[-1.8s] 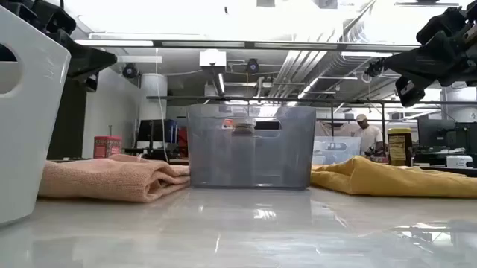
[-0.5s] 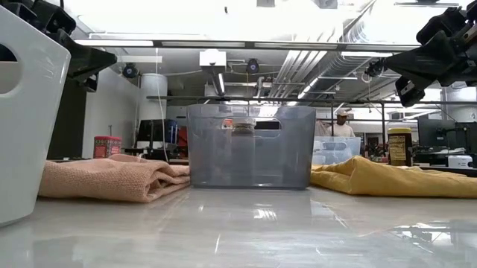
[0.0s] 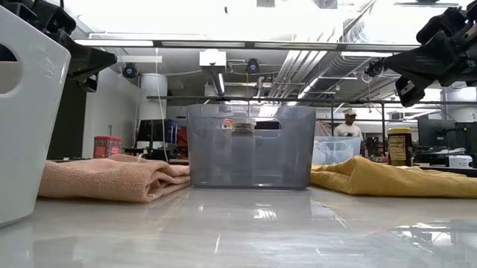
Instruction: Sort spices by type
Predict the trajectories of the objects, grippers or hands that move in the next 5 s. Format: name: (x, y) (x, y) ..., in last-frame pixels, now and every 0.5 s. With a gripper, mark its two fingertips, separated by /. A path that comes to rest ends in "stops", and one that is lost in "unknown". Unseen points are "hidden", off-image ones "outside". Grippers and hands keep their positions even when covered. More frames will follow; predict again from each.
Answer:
dark spice jar with yellow lid: (400, 149) (400, 149) (400, 149) (400, 149) (400, 149) (400, 149) (400, 149) (400, 149) (400, 149) (398, 149) (384, 149)
robot's right gripper: (384, 65)/(384, 65) (384, 65)/(384, 65) (384, 65)/(384, 65) (378, 40)/(378, 40) (363, 13)/(363, 14) (364, 90)/(385, 91) (380, 122)/(410, 116) (384, 129)/(414, 124) (387, 135)/(418, 130) (380, 141)/(411, 137) (365, 140)/(395, 139)

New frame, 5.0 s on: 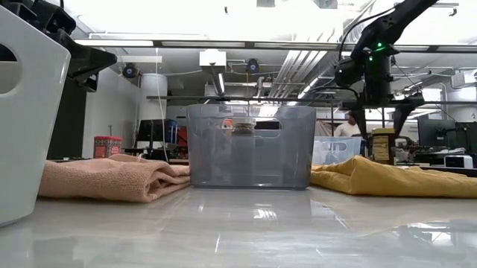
dark spice jar with yellow lid: (384, 149) (383, 149) (382, 149) (383, 148) (387, 144) (335, 106) (329, 131) (327, 141) (325, 143) stops
robot's right gripper: (365, 140)/(395, 139) (368, 140)/(395, 138) (370, 140)/(394, 138) (371, 151)/(395, 148) (377, 146)/(394, 144) (324, 106)/(338, 108) (320, 135)/(332, 134) (318, 140)/(334, 140) stops

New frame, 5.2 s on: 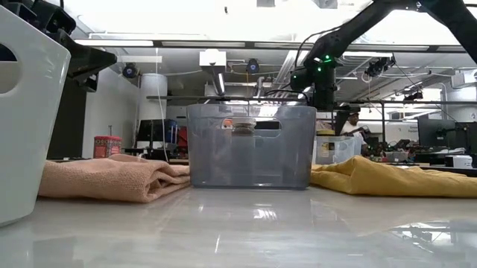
robot's left gripper: (115, 61)/(115, 61) (115, 61)/(115, 61) (115, 61)/(115, 61) (116, 23)/(116, 23) (142, 12)/(141, 7) outside outside outside outside outside outside
robot's right gripper: (314, 140)/(336, 140) (312, 133)/(336, 136) (312, 92)/(334, 97) (305, 41)/(325, 54) (303, 34)/(322, 49) (347, 52)/(362, 66) (356, 59)/(365, 83) (349, 36)/(359, 69) (347, 38)/(357, 70) stops

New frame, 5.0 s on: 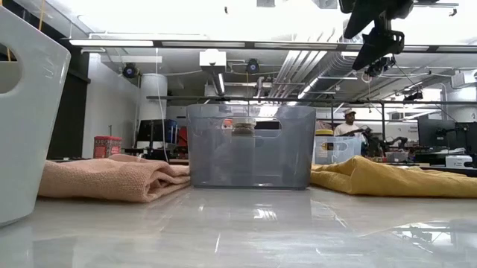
slim spice bottle with tan label: hidden hidden hidden hidden hidden (216, 88) (227, 121) (233, 140) (235, 144) stops
robot's left gripper: outside outside outside outside (25, 25)/(9, 8) (194, 73)/(199, 71) (228, 112)/(233, 112) (237, 118)/(242, 118) (232, 133)/(238, 133) (230, 134)/(235, 134) (231, 121)/(237, 118)
robot's right gripper: (346, 41)/(355, 70) (346, 41)/(355, 70) (346, 41)/(354, 70) (345, 42)/(354, 70) (331, 42)/(346, 64) (322, 21)/(341, 46) (310, 46)/(335, 67) (304, 67)/(330, 83) (304, 69)/(329, 84) (304, 69)/(329, 84) (300, 66)/(324, 81)

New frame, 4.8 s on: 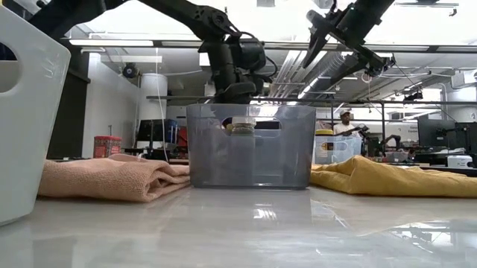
slim spice bottle with tan label: (235, 145) (235, 145) (235, 145) (235, 145) (235, 145) hidden hidden hidden (304, 95) hidden hidden
robot's left gripper: (232, 134)/(240, 132) (225, 90)/(227, 76) (198, 68)/(198, 43) (158, 86)/(164, 59) (156, 104)/(163, 80) (170, 87)/(177, 64) (169, 88)/(177, 64) (169, 88)/(178, 64) (170, 86)/(180, 62) (175, 80)/(184, 56) (175, 80)/(184, 56)
robot's right gripper: (304, 69)/(328, 84) (278, 52)/(297, 72) (234, 70)/(249, 84) (220, 71)/(233, 81) (229, 88)/(244, 95) (225, 108)/(244, 118) (222, 130)/(243, 136) (224, 138)/(241, 142) (267, 92)/(280, 92) (298, 116)/(312, 117) (298, 132)/(312, 132)

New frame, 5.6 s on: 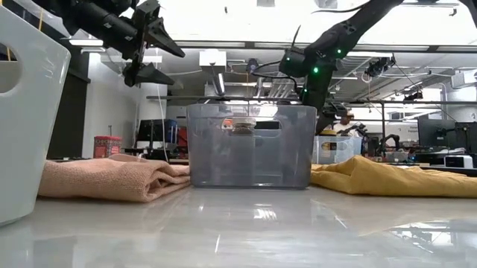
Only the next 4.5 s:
glass spice jar with silver lid: (243, 147) (243, 147) (243, 147) (245, 147) (246, 147) (246, 147) (246, 147) (246, 147) (245, 142) (244, 136)
robot's left gripper: (174, 82)/(183, 57) (181, 71)/(187, 46) (230, 81)/(229, 71) (246, 121)/(247, 116) (247, 119)/(249, 118) (246, 119)/(248, 118) (253, 103)/(256, 90) (247, 119)/(251, 116) (248, 130)/(251, 126) (249, 127)/(251, 125)
robot's right gripper: (294, 135)/(315, 135) (291, 99)/(310, 103) (284, 43)/(301, 57) (288, 29)/(305, 47) stops

